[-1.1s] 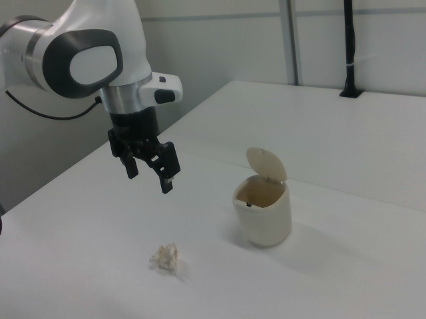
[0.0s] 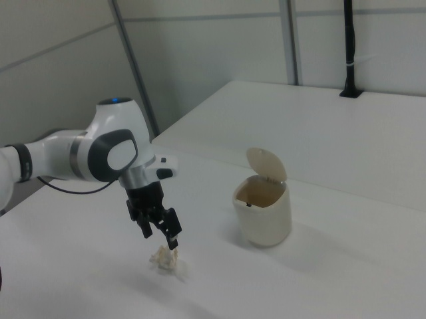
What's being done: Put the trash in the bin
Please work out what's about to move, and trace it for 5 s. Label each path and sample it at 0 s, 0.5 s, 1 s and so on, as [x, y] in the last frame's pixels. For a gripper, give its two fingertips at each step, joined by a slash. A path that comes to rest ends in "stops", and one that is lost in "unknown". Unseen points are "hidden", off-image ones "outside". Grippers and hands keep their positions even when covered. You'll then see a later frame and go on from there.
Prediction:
crumpled white paper: [165, 258] [165, 259] [166, 261] [168, 254] [188, 224] [219, 181] hidden hidden hidden hidden hidden
gripper: [174, 247]/[151, 237] [178, 267]/[160, 259] [172, 273]/[157, 266] [170, 266]/[164, 263] [176, 229]/[175, 228] [218, 192]/[217, 191] [241, 201]/[239, 197] [244, 200]/[234, 186] [201, 198]/[184, 186] [187, 198]/[159, 188] [197, 204]/[165, 192]

